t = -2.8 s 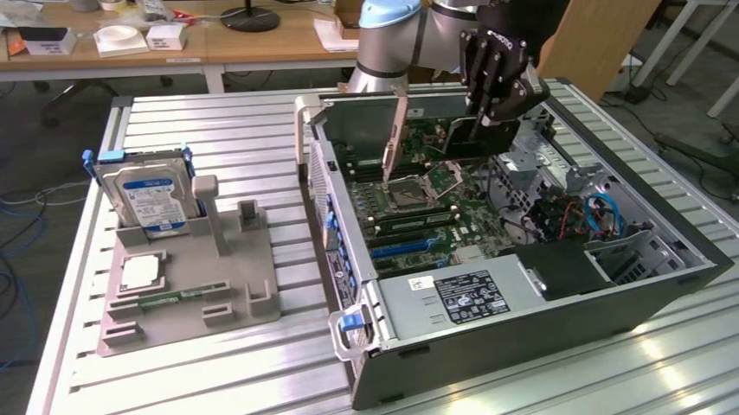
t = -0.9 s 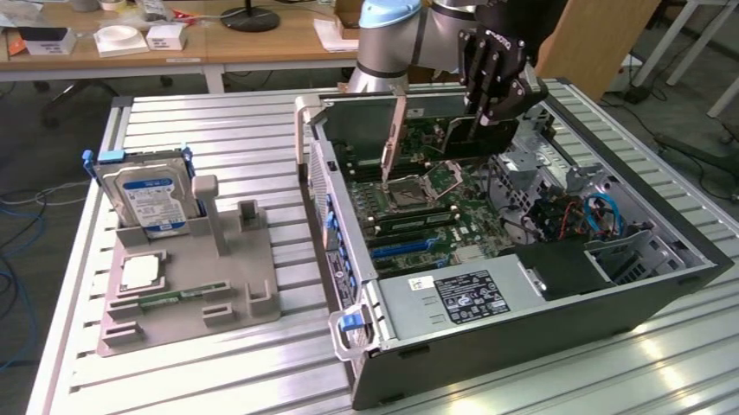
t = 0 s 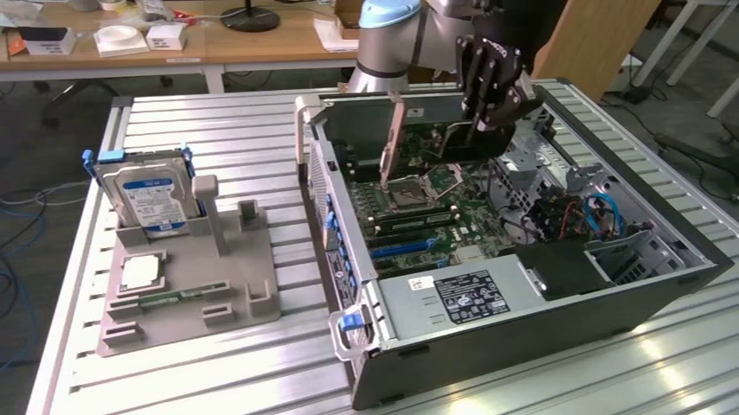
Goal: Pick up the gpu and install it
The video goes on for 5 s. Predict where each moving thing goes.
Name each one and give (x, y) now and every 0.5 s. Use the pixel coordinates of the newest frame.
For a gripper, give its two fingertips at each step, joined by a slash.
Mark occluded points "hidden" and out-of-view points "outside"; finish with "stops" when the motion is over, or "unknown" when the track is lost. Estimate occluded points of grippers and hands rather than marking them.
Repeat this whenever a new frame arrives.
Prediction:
graphics card with black cooler: (447, 144) (446, 146) (445, 150) (442, 156) (441, 160) (439, 164) (437, 168) (435, 172) (434, 176) (432, 181) (430, 186)
gripper: (465, 139)/(471, 147) (464, 141)/(470, 150) (463, 145)/(469, 154) (461, 151)/(467, 159) (460, 155)/(465, 164) (459, 158)/(464, 166) (457, 162)/(463, 171) (456, 166)/(461, 175) (454, 171)/(460, 179) (453, 176)/(458, 184) (451, 180)/(456, 189)

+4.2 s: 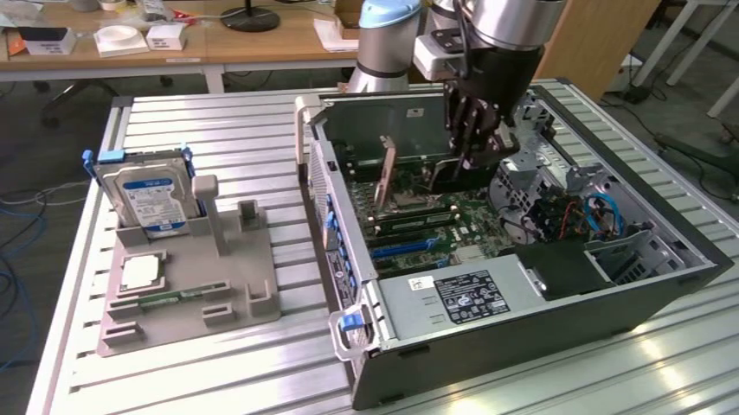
graphics card with black cooler: (433, 178) (431, 183) (429, 187) (427, 189) (425, 192) (422, 195) (420, 198) (419, 202) (417, 205) (415, 209) (415, 214)
gripper: (454, 173)/(459, 181) (452, 177)/(457, 186) (451, 182)/(456, 191) (449, 183)/(454, 192) (444, 186)/(449, 195) (442, 188)/(447, 197) (440, 192)/(445, 200) (437, 195)/(442, 204) (433, 198)/(438, 207) (432, 202)/(437, 211) (430, 206)/(435, 214)

